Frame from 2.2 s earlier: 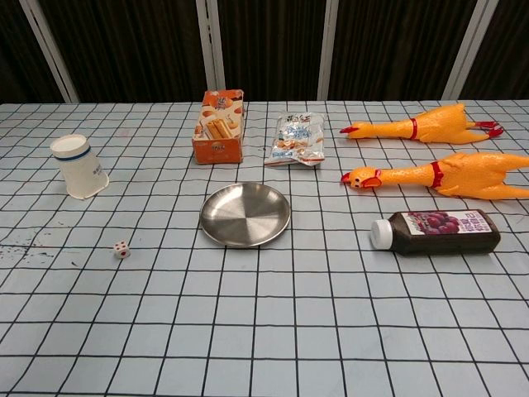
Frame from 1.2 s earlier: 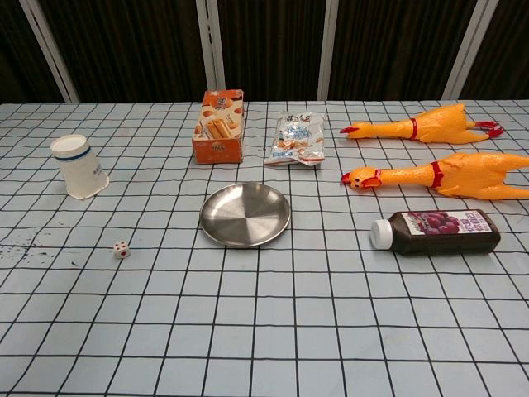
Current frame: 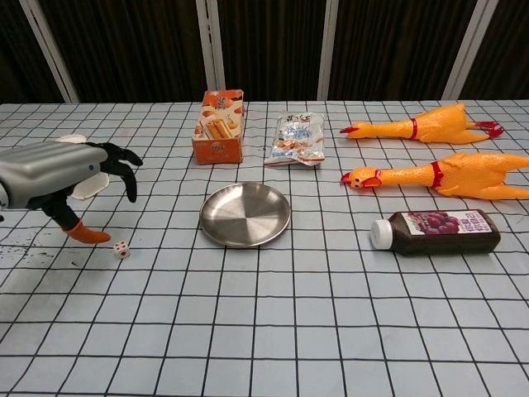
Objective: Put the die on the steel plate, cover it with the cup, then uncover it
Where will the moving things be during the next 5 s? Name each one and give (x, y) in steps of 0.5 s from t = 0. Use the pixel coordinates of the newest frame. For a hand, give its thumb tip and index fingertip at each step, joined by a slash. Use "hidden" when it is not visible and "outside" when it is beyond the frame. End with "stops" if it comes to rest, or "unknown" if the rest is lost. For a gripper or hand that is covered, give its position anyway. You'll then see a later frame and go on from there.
small white die: (122, 250) (122, 250) (122, 250) (122, 250) (126, 247) (145, 221) (203, 210) (248, 208) (252, 202) stops
robot hand with orange thumb: (109, 237)/(132, 201) (108, 255)/(129, 227) (117, 264)/(132, 238) (119, 260)/(129, 241) (125, 256)/(133, 241) (146, 230)/(152, 213) (205, 219)/(208, 203) (245, 215)/(254, 196) (226, 195)/(246, 143) (88, 133)/(103, 67) outside

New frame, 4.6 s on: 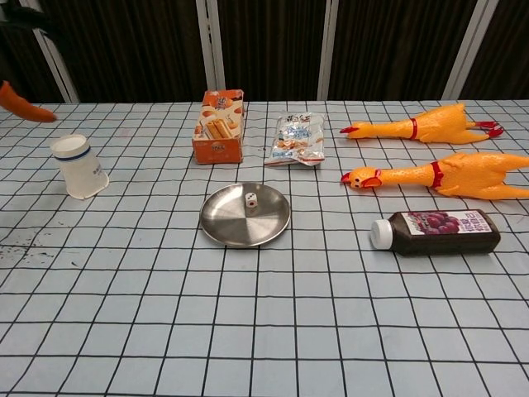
robot hand with orange thumb: (55, 118)/(68, 51) outside outside (48, 165)/(61, 118) (56, 163)/(68, 126) (68, 164)/(80, 131) (71, 165)/(83, 133) (47, 150)/(60, 124) (41, 142)/(55, 116) (51, 153)/(66, 125) (67, 161)/(81, 133)

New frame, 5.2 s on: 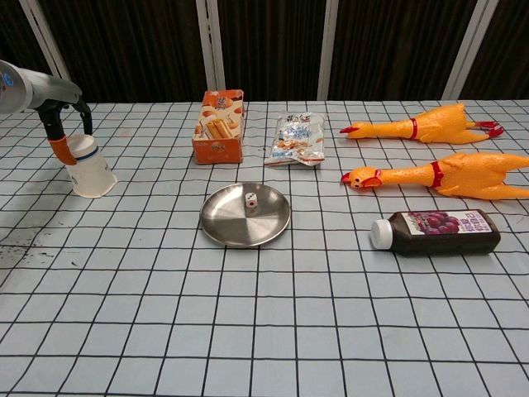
white paper cup: (88, 167) (88, 167) (88, 167) (91, 166) (105, 156) (152, 127) (213, 155) (232, 186) (245, 188) stops
robot hand with orange thumb: (74, 164)/(88, 136) (74, 164)/(88, 136) (76, 165)/(90, 138) (81, 160)/(93, 137) (95, 149)/(105, 124) (137, 117)/(141, 88) (200, 145)/(212, 117) (225, 179)/(236, 152) (245, 185)/(256, 155) (251, 186)/(262, 155) (247, 187)/(258, 151)

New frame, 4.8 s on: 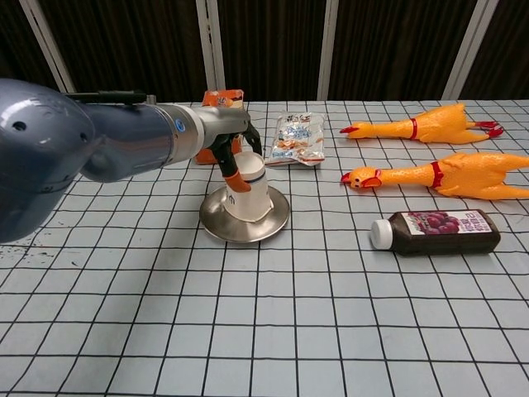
white paper cup: (247, 187) (245, 185) (246, 182) (248, 178) (250, 178) (255, 179) (265, 179) (266, 181) (269, 187) (260, 185) (255, 181)
round steel plate: (245, 212) (245, 209) (245, 207) (245, 206) (246, 205) (249, 203) (254, 202) (255, 202) stops
robot hand with orange thumb: (249, 189)/(259, 156) (243, 183)/(258, 144) (245, 178)/(259, 145) (248, 175)/(260, 146) (250, 175)/(262, 147) (256, 177)/(266, 149) (264, 176)/(274, 148) (269, 180)/(277, 151) (272, 185)/(279, 156) (263, 182)/(269, 154) (260, 181)/(267, 151)

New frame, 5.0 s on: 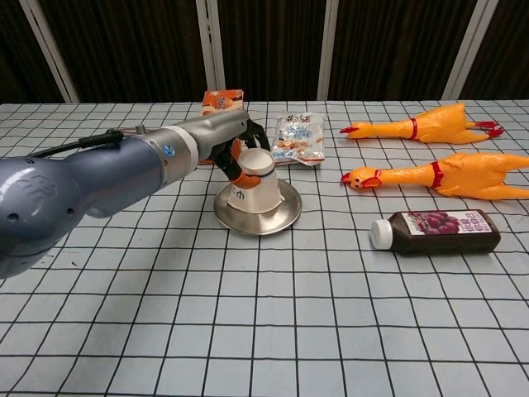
white paper cup: (255, 181) (274, 200) (256, 183) (265, 190) (277, 204) (278, 203) (269, 184) (285, 144) (115, 131) (120, 153) (141, 158)
round steel plate: (258, 205) (265, 215) (266, 215) (266, 215) (272, 222) (277, 229) stops
robot hand with orange thumb: (260, 181)/(267, 151) (281, 202)/(287, 168) (264, 184)/(266, 152) (273, 192)/(276, 160) (287, 210)/(290, 172) (288, 213)/(291, 171) (281, 195)/(283, 154) (291, 145)/(281, 101) (119, 136)/(134, 116) (126, 156)/(137, 138) (149, 160)/(156, 143)

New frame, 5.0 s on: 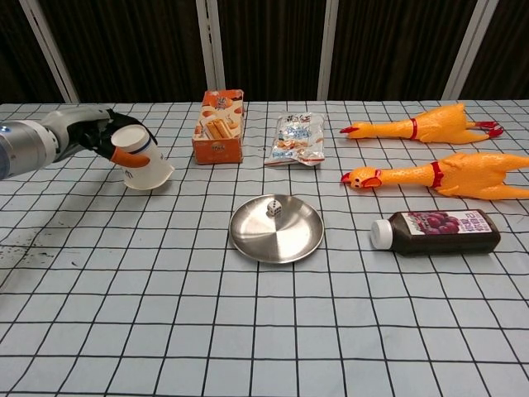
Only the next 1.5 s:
white paper cup: (141, 158) (151, 171) stops
robot hand with orange thumb: (149, 160)/(156, 143) (154, 175)/(162, 150) (141, 134)/(150, 92) (131, 102)/(141, 45)

